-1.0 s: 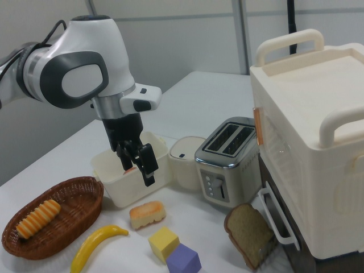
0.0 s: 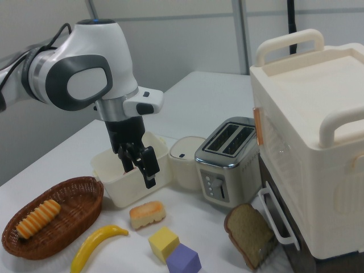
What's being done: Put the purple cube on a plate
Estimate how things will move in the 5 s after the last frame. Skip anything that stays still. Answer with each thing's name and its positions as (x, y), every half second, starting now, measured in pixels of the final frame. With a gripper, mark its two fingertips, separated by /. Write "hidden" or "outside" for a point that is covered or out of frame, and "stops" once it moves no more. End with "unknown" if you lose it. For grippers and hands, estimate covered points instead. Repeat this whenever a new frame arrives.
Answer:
purple cube: (184, 262) (184, 262) (184, 262) (184, 262) (185, 262) (186, 263) (189, 260) (191, 258) hidden hidden hidden
gripper: (151, 186)/(131, 171) (152, 187)/(131, 173) (161, 205)/(140, 190) (189, 245)/(167, 230) (192, 269)/(170, 253) (200, 269)/(178, 255) (199, 267)/(186, 258) (208, 270)/(192, 257) outside outside (206, 253)/(181, 234)

